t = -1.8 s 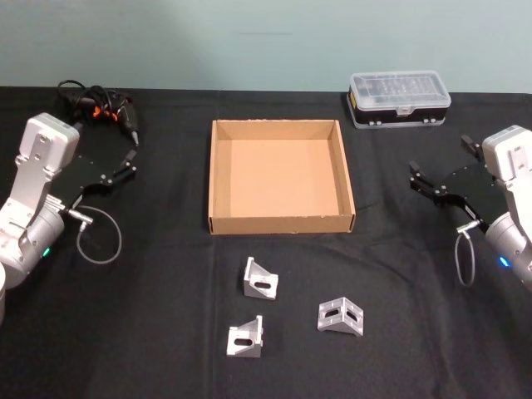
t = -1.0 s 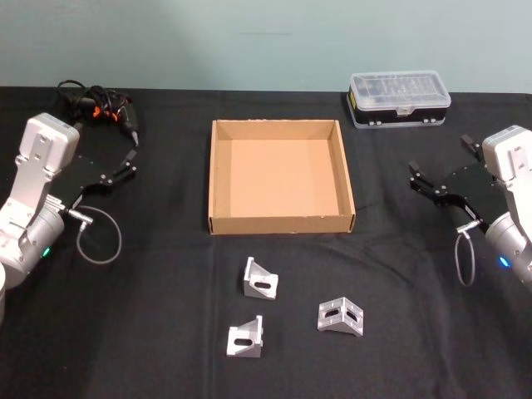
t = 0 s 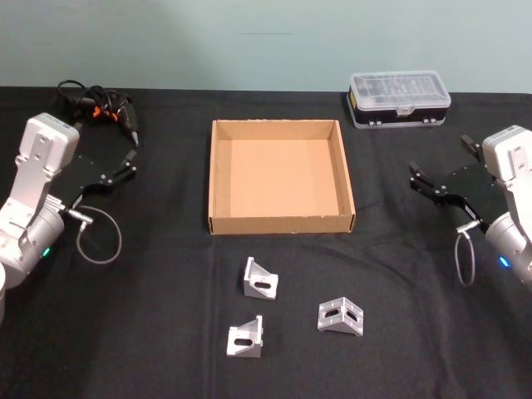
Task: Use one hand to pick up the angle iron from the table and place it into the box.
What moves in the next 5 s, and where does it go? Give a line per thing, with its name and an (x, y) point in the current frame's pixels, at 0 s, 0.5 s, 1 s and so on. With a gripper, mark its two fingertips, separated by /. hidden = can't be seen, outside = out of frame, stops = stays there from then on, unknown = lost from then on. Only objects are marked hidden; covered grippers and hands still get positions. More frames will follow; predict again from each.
robot's right gripper: (414, 166)/(463, 141) (417, 159)/(468, 135) (421, 139)/(471, 109) (403, 154)/(442, 108) (374, 204)/(396, 151) (358, 267)/(369, 213) (347, 315)/(354, 260) (340, 339)/(345, 284) (338, 344)/(342, 289) stops

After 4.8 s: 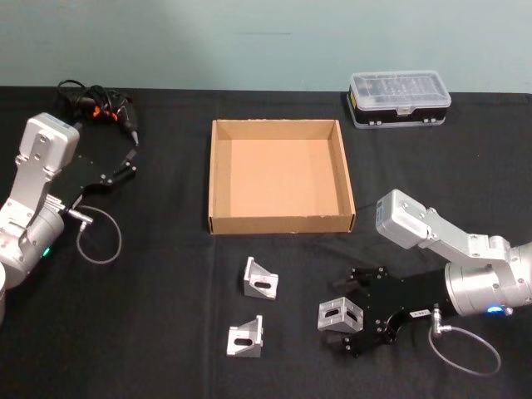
silver angle bracket: (341, 317) (340, 315) (339, 313) (329, 295) (328, 214) (327, 133) (315, 158) (318, 180) (316, 199) stops
robot's right gripper: (334, 342)/(338, 288) (335, 341)/(339, 294) (334, 327)/(336, 302) (325, 311)/(328, 287) (318, 215)/(326, 192) (319, 143)/(331, 123) (307, 168)/(317, 150) (310, 190)/(319, 172) (308, 197)/(320, 173) (305, 198)/(325, 158) (307, 185)/(330, 145)

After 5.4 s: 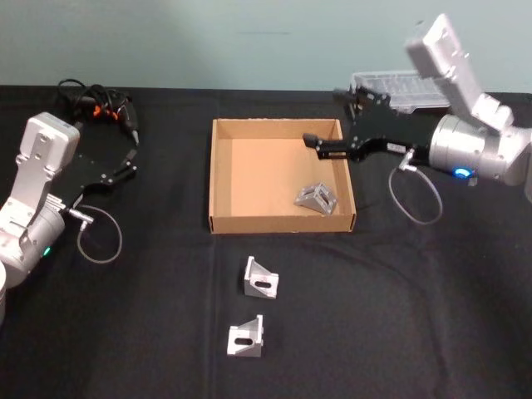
silver angle bracket: (260, 279) (260, 279) (260, 279) (260, 279) (260, 279) (260, 279) (260, 279) (260, 279) (258, 279) (254, 281) (264, 182)
robot's right gripper: (307, 140)/(335, 97) (296, 167)/(321, 114) (287, 231)/(306, 175) (273, 278)/(289, 224) (265, 286)/(281, 236) (251, 291)/(266, 240) (244, 294)/(257, 244) (240, 304)/(254, 254) (242, 291)/(250, 263) (238, 292)/(245, 268) (247, 193)/(257, 169)

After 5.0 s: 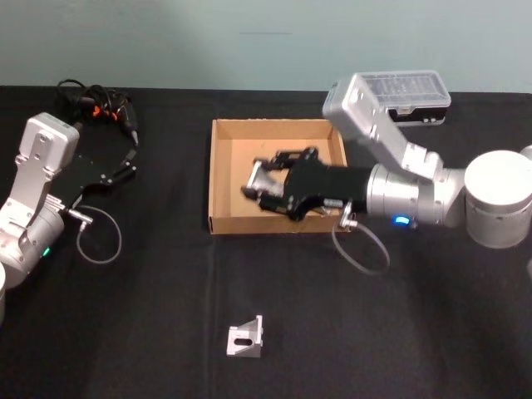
silver angle bracket: (264, 182) (289, 145) (293, 152) (290, 158) (291, 160) (291, 163) stops
robot's right gripper: (247, 193)/(257, 169) (273, 152)/(286, 133) (279, 159)/(290, 141) (276, 162)/(288, 145) (272, 171)/(293, 139) (271, 171)/(296, 134) (272, 146)/(301, 108) (294, 125)/(327, 80) (299, 180)/(326, 130) (292, 241)/(307, 185) (292, 303)/(295, 242)

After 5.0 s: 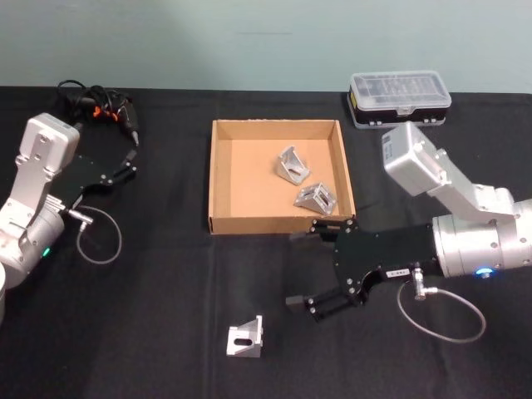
silver angle bracket: (246, 338) (246, 338) (246, 338) (246, 338) (246, 338) (246, 337) (245, 322) (239, 280) (263, 161) (262, 160) (258, 178)
robot's right gripper: (292, 303)/(295, 242) (293, 334)/(294, 273) (285, 349)/(286, 288) (265, 361)/(266, 300) (254, 361)/(256, 301) (250, 359)/(253, 310) (252, 340)/(255, 312) (246, 291)/(251, 264) (267, 172)/(278, 149) (263, 169)/(274, 148) (259, 186)/(270, 166)

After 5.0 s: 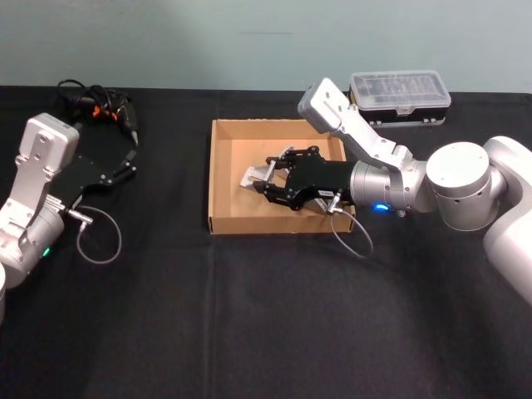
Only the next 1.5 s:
silver angle bracket: (258, 178) (253, 195) stops
robot's right gripper: (259, 186)/(270, 166) (256, 195)/(273, 164) (255, 186)/(279, 144) (303, 128)/(341, 88)

